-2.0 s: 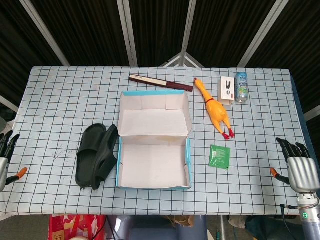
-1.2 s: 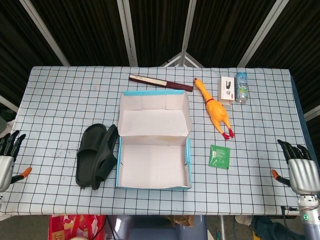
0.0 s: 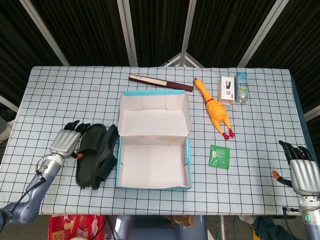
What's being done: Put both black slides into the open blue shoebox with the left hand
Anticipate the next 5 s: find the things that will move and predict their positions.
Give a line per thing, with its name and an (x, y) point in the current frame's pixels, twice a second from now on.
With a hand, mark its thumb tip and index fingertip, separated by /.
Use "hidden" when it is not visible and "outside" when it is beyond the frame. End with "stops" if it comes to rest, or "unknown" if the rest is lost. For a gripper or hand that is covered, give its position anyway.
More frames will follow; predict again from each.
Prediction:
black slide sandal: (90, 155) (90, 155) (90, 155) (90, 156) (90, 156) (90, 157) (90, 157) (86, 154) (86, 144) (98, 128) (133, 140)
left robot hand: (82, 155)/(90, 124) (94, 153)/(102, 122) (92, 153)/(101, 124) (92, 154)/(100, 125) (92, 154)/(100, 125) (90, 152)/(100, 123) (90, 151)/(100, 123) (85, 147)/(95, 120) (86, 139)/(97, 114) (101, 125)/(115, 104) (129, 142)/(140, 133)

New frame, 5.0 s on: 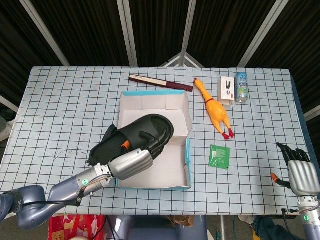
black slide sandal: (133, 140) (143, 152) (150, 155) (156, 157) (158, 155) (157, 156) (155, 159) (154, 165) stops
left robot hand: (129, 142)/(140, 133) (142, 155)/(153, 150) (149, 157)/(159, 152) (154, 160)/(164, 157) (157, 157)/(167, 154) (154, 158)/(165, 156) (151, 162)/(164, 160) (152, 169)/(170, 164) (156, 168)/(174, 157) (160, 168)/(177, 152) (162, 171)/(179, 151)
right robot hand: (271, 173)/(277, 143) (273, 173)/(278, 143) (274, 173)/(280, 143) (275, 173)/(282, 143) stops

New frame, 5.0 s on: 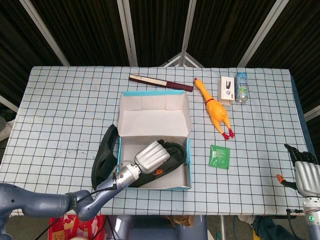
black slide sandal: (105, 157) (105, 157) (105, 157) (105, 157) (105, 157) (105, 157) (104, 157) (96, 157) (90, 157) stops
left robot hand: (162, 171)/(179, 151) (163, 175)/(179, 155) (164, 173)/(180, 154) (152, 162)/(174, 142) (122, 167)/(142, 146) (109, 167)/(127, 146) (103, 169)/(119, 148) (84, 167)/(97, 145) (82, 170)/(89, 140) (89, 175)/(93, 141) (80, 173)/(93, 144)

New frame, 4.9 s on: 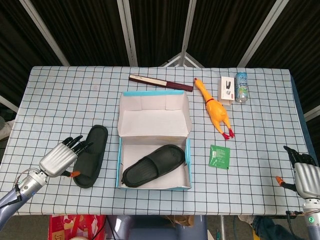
black slide sandal: (90, 157) (90, 157) (90, 157) (90, 157) (90, 157) (90, 157) (90, 156) (87, 150) (81, 137) (114, 126) (146, 136)
left robot hand: (80, 173)/(93, 143) (78, 175)/(94, 148) (83, 178)/(94, 149) (85, 177)/(93, 147) (84, 176)/(93, 147) (85, 176)/(94, 148) (86, 175)/(96, 149) (78, 168)/(92, 148) (68, 155)/(82, 141) (95, 150)/(113, 143) (126, 155)/(142, 151)

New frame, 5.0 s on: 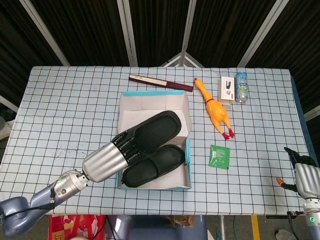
black slide sandal: (146, 136) (157, 151) (153, 155) (150, 161) (148, 162) (149, 161) (150, 160) stops
open blue shoebox: (154, 140) (154, 140) (154, 141) (152, 143) (150, 143) (146, 142) (144, 142) stops
left robot hand: (126, 155)/(142, 151) (140, 165)/(158, 157) (136, 173)/(152, 166) (133, 180)/(150, 170) (131, 183)/(149, 169) (135, 181)/(151, 164) (137, 177)/(154, 158) (141, 173)/(162, 154) (154, 174)/(180, 161) (157, 175)/(183, 166) (149, 173)/(167, 164)

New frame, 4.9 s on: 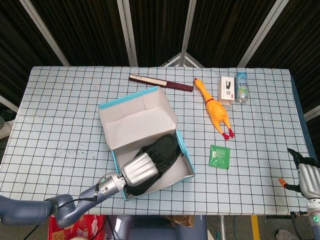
left robot hand: (150, 174)/(167, 166) (144, 171)/(163, 159) (146, 171)/(167, 156) (145, 167)/(160, 145) (138, 163)/(148, 140) (143, 167)/(150, 148) (142, 164)/(149, 151) (141, 162)/(151, 149) (138, 162)/(151, 142) (102, 160)/(113, 135) (76, 158)/(85, 131)

